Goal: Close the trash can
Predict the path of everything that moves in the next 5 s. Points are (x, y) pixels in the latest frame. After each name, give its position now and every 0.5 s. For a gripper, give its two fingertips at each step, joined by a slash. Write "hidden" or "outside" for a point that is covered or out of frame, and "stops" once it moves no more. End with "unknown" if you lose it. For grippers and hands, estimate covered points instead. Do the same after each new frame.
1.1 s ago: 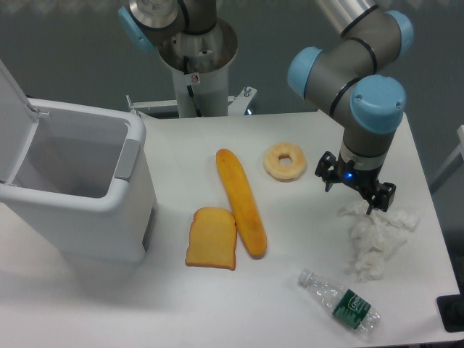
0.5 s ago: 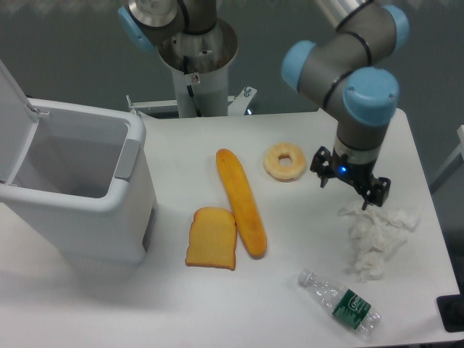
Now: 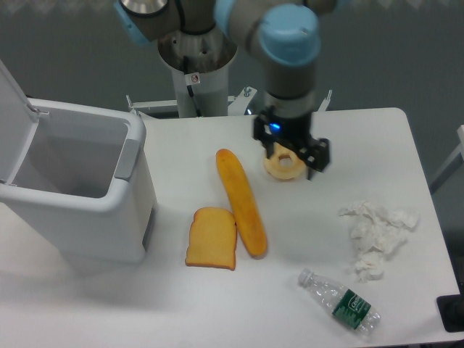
white trash can lid: (9, 122) (9, 122) (9, 122) (9, 122) (9, 122) (9, 122) (10, 119) (23, 127) (39, 138) (57, 147) (59, 151)
gripper: (312, 177)/(274, 158) (226, 141)/(190, 124) (143, 95)/(108, 73) (76, 84)/(33, 55) (46, 81)/(1, 48) (24, 91)/outside (31, 93)/outside (86, 108)/(32, 82) (119, 124)/(65, 103) (149, 155)/(97, 139) (159, 166)/(108, 152)

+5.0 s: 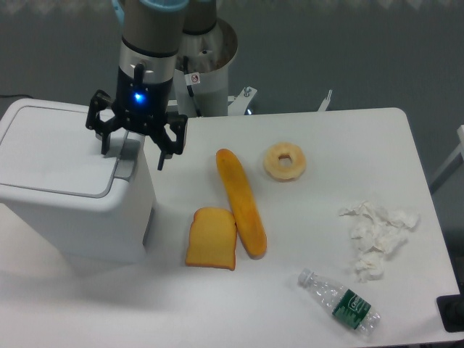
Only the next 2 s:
gripper: (159, 166)/(108, 152) (159, 168)/(109, 154) (161, 161)/(107, 147) (294, 151)/(242, 146) (384, 163)/(337, 152)

